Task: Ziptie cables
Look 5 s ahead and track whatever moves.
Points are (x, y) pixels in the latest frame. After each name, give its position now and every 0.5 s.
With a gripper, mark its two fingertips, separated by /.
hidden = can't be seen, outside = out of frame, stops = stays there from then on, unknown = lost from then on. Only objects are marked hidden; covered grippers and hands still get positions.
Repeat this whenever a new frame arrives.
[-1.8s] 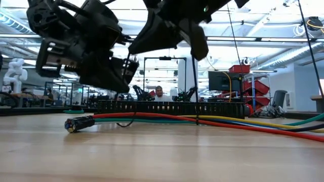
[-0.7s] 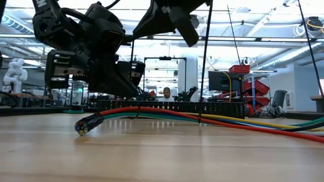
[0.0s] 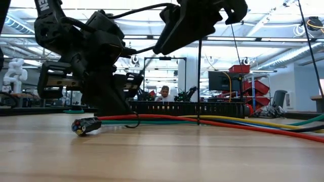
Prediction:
black zip tie: (130, 91) (128, 87) (127, 83) (128, 76) (131, 68) (126, 64) (129, 63) (132, 65) (130, 67) (127, 68) (133, 70)
black zip tie: (199, 71) (198, 71) (196, 72) (196, 72) (195, 72) (192, 73) (194, 72) (200, 70) stops
robot's left gripper: (121, 115)/(120, 115) (112, 109)/(110, 109) (120, 100)/(119, 100) (127, 95)/(126, 95) (128, 96)/(127, 97) (125, 101)/(124, 101) (127, 119)/(126, 119) (131, 112)/(124, 110) (116, 81)/(111, 78) (112, 98)/(111, 94) (120, 127)/(121, 122)
robot's right gripper: (165, 49)/(158, 49) (160, 102)/(154, 95) (130, 75)/(127, 73) (127, 69)/(124, 68) (126, 64)/(126, 64) (123, 50)/(123, 50) (125, 36)/(125, 36) (135, 44)/(135, 43) outside (219, 78)/(219, 78) (219, 126)/(220, 123)

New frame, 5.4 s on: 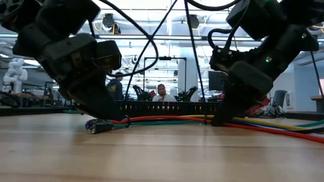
multicolored cable bundle: (210, 121) (210, 121) (214, 121) (220, 119) (223, 117) (210, 117) (187, 113) (160, 107) (159, 97) (174, 84) (188, 72)
black zip tie: (134, 71) (126, 70) (131, 70) (140, 71) (148, 71) (120, 71) (104, 66) (104, 58) (114, 49) (130, 39) (146, 30)
black zip tie: (198, 68) (215, 70) (221, 73) (233, 78) (215, 78) (181, 72) (166, 76) (155, 85) (161, 80) (181, 65) (200, 51)
robot's left gripper: (118, 127)/(118, 123) (125, 123)/(126, 110) (121, 143)/(125, 136) (118, 145)/(120, 141) (129, 136)/(130, 134) (119, 123)/(118, 121) (99, 121)/(100, 115) (87, 131)/(89, 132) (87, 109)/(87, 109) (118, 71)/(119, 71) (145, 68)/(145, 68)
robot's right gripper: (218, 134)/(219, 133) (220, 134)/(220, 133) (220, 134)/(220, 133) (224, 123)/(224, 123) (218, 116)/(219, 116) (203, 123)/(203, 123) (172, 114)/(173, 114) (162, 101)/(162, 101) (173, 90)/(173, 90) (190, 71)/(190, 71) (207, 78)/(207, 78)

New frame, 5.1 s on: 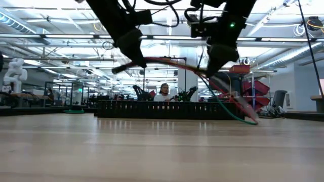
multicolored cable bundle: (191, 69) (189, 55) (189, 46) (188, 45) (183, 46) (189, 55) (191, 75) (188, 88) (185, 92) (185, 95) (184, 100)
black zip tie: (149, 28) (153, 18) (158, 10) (157, 8) (141, 15) (139, 27) (147, 41) (148, 49) (147, 56) (145, 60) (145, 65)
black zip tie: (204, 48) (201, 39) (196, 35) (178, 32) (182, 28) (201, 29) (209, 43) (206, 56) (204, 61) (204, 66) (195, 65)
robot's left gripper: (144, 65)/(145, 65) (143, 41)/(144, 41) (153, 16)/(153, 16) (154, 15)/(154, 15) (135, 29)/(135, 29) (129, 56)/(129, 56) (137, 82)/(137, 82) (136, 88)/(135, 88) (130, 97)/(130, 98) (133, 98)/(132, 99) (133, 98)/(132, 101)
robot's right gripper: (208, 77)/(208, 76) (222, 74)/(226, 67) (205, 69)/(214, 68) (173, 65)/(183, 66) (187, 72)/(187, 72) (209, 72)/(209, 72) (218, 84)/(218, 84) (215, 103)/(215, 103) (212, 103)/(212, 103) (214, 108)/(214, 108) (214, 107)/(213, 107)

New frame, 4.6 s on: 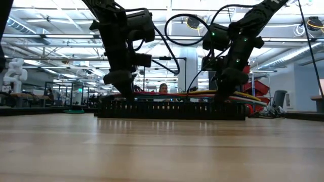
multicolored cable bundle: (185, 96) (184, 101) (183, 106) (184, 110) (185, 112) stops
black zip tie: (145, 61) (145, 66) (144, 71) (140, 74) (136, 76) stops
black zip tie: (204, 67) (193, 65) (183, 63) (181, 67) (179, 71) (179, 71) (179, 71) (176, 73) (171, 76) (167, 78) (167, 78)
black slotted cable duct: (171, 110) (168, 110) (164, 110) (162, 110) stops
robot's left gripper: (132, 99)/(132, 100) (131, 98)/(129, 101) (124, 99)/(122, 102) (139, 86)/(138, 88) (135, 57)/(134, 58) (102, 66)/(101, 68) (107, 85)/(107, 87) (111, 86)/(110, 89) (120, 99)/(117, 104) (123, 99)/(121, 100) (120, 101)/(119, 101)
robot's right gripper: (214, 108)/(214, 108) (216, 108)/(215, 108) (219, 108)/(218, 108) (214, 101)/(211, 103) (218, 82)/(213, 84) (204, 47)/(205, 50) (187, 61)/(188, 64) (149, 78)/(151, 79) (135, 81)/(138, 81) (134, 89)/(136, 89) (132, 87)/(134, 88)

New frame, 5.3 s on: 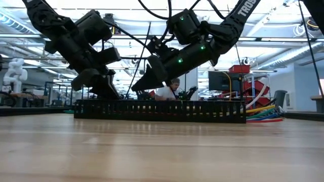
multicolored cable bundle: (185, 112) (194, 113) (195, 113) (197, 114) (197, 114) (196, 114) stops
black zip tie: (134, 76) (143, 77) (141, 76) (138, 77) (136, 77) (133, 76) (129, 76) (128, 76) (134, 78) (140, 84) (141, 86)
black zip tie: (167, 78) (173, 82) (172, 82) (185, 76) (186, 73) (193, 73) (201, 73) (202, 71) stops
black slotted cable duct: (160, 111) (170, 111) (170, 111) (170, 111) (170, 111) (168, 111) stops
robot's left gripper: (118, 108)/(118, 108) (123, 114)/(123, 114) (123, 113)/(123, 113) (123, 114)/(123, 114) (125, 111)/(124, 112) (126, 110)/(125, 111) (126, 101)/(126, 102) (129, 74)/(129, 75) (163, 82)/(163, 84) (188, 88)/(190, 91) (185, 96)/(188, 99)
robot's right gripper: (132, 87)/(134, 88) (133, 91)/(135, 91) (132, 88)/(132, 88) (125, 102)/(125, 102) (128, 87)/(130, 87) (132, 63)/(137, 60) (171, 60)/(175, 53) (190, 7)/(194, 1) (221, 26)/(225, 19) (226, 92)/(227, 87) (208, 87)/(208, 88)

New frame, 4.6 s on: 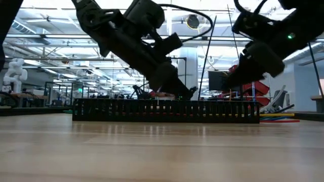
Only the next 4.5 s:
multicolored cable bundle: (194, 115) (194, 115) (194, 115) (194, 115) (195, 115) (194, 115) (198, 114) (207, 112) stops
black zip tie: (141, 86) (141, 86) (141, 86) (141, 86) (141, 86) (140, 86) (140, 86) (128, 78) stops
black slotted cable duct: (166, 111) (166, 111) (166, 111) (166, 111) (166, 111) (165, 111) (168, 111) (175, 111) stops
robot's left gripper: (189, 91)/(191, 94) (185, 96)/(188, 98) (192, 92)/(194, 93) (195, 94)/(198, 96) (195, 99)/(196, 100) (192, 108)/(192, 108) (193, 120)/(193, 120) (198, 119)/(198, 119) stops
robot's right gripper: (221, 87)/(222, 84) (206, 89)/(206, 90) (199, 86)/(199, 88) (195, 92)/(195, 93) (195, 93)/(195, 93) (197, 97)/(197, 97) (194, 93)/(194, 93) (199, 104)/(199, 104) (205, 111)/(205, 111) (198, 102)/(198, 102)

